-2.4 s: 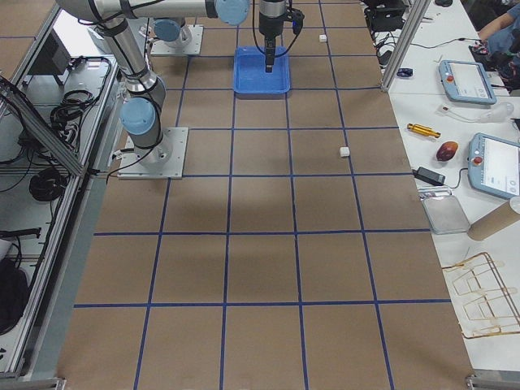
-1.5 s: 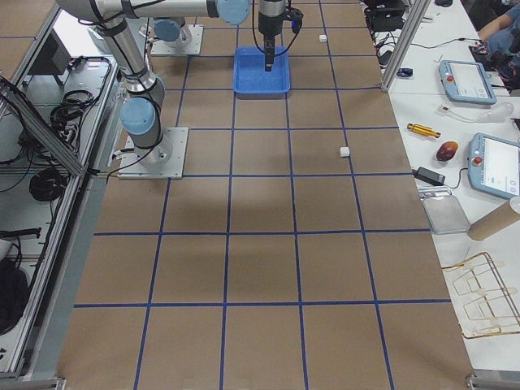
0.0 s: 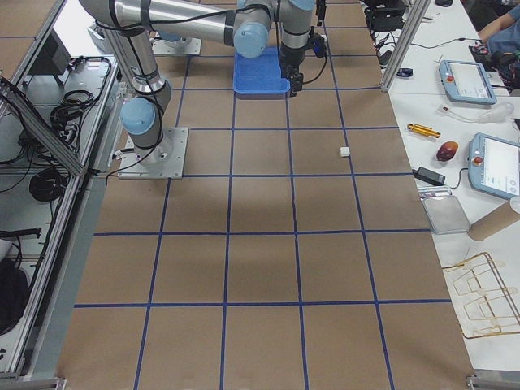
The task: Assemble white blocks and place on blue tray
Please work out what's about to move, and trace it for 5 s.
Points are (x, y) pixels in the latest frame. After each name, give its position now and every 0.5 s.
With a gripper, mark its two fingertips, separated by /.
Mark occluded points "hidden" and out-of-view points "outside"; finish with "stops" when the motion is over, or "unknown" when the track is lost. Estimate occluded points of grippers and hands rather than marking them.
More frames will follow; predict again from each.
white block: hidden hidden hidden (321, 38) (316, 39) (311, 40) (302, 43) (287, 48) (272, 53) (267, 59) (263, 65)
robot's left gripper: (318, 18)/(320, 27) (322, 25)/(324, 34) (322, 31)/(324, 40) (322, 35)/(324, 41) (322, 35)/(323, 39) (311, 38)/(312, 41) (293, 36)/(294, 40) (276, 44)/(276, 48) (270, 56)/(271, 60) (268, 61)/(269, 65) (263, 65)/(264, 69)
robot's right gripper: (285, 79)/(293, 97) (305, 105)/(322, 120) (318, 123)/(340, 133) (320, 129)/(342, 136) (323, 136)/(346, 141) (330, 145)/(351, 146) (336, 148)/(358, 148) (337, 153)/(359, 154) (335, 156)/(356, 157) (334, 155)/(355, 155) (334, 153)/(354, 153)

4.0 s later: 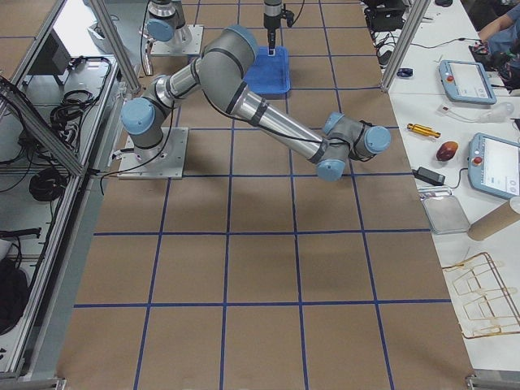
white block: (271, 54) (267, 59) (263, 65) (261, 68) (261, 69) (261, 70) hidden hidden hidden hidden hidden
robot's left gripper: (270, 57)/(271, 61) (267, 62)/(268, 65) (263, 65)/(263, 69) (260, 66)/(260, 70) (260, 67)/(261, 71) (260, 66)/(261, 72) (260, 61)/(261, 72) (260, 61)/(261, 72) (261, 59)/(262, 70) (264, 54)/(265, 64) (260, 56)/(262, 65)
robot's right gripper: (335, 156)/(356, 157) (334, 155)/(355, 155) (334, 154)/(354, 153) (336, 154)/(351, 154) (340, 152)/(348, 151) (339, 135)/(347, 135) (324, 111)/(333, 111) (305, 97)/(313, 98) (290, 93)/(298, 93) (278, 87)/(285, 87) (268, 78)/(276, 78)

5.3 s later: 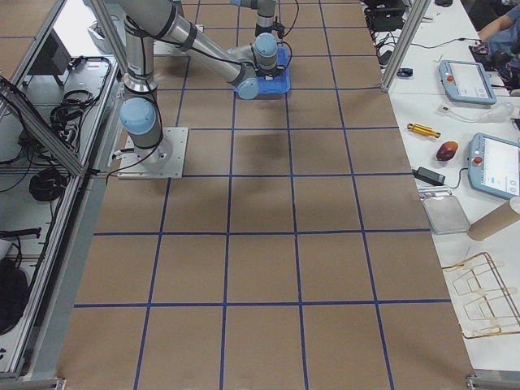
robot's right gripper: (266, 78)/(273, 77) (262, 79)/(269, 78) (262, 81)/(269, 80) (260, 79)/(267, 79) (260, 79)/(267, 78) (262, 78)/(268, 78) (262, 78)/(269, 78) (259, 77)/(266, 77) (258, 78)/(265, 79) (257, 78)/(264, 78) (253, 76)/(267, 77)

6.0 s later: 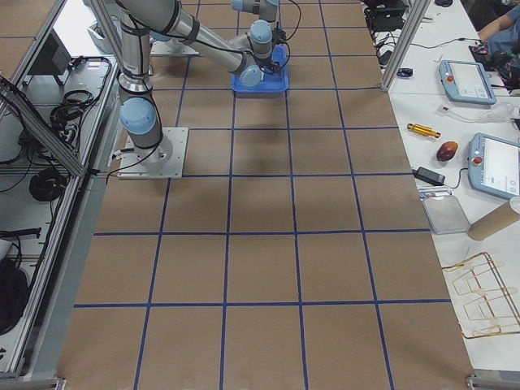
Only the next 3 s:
robot's left gripper: (261, 69)/(261, 69) (261, 69)/(261, 69) (265, 65)/(265, 65) (275, 48)/(275, 49) (282, 24)/(282, 24) (282, 4)/(282, 5) outside
robot's right gripper: (256, 66)/(272, 73) (267, 60)/(279, 74) (283, 65)/(290, 82) (279, 65)/(282, 82) (272, 61)/(272, 78) stops

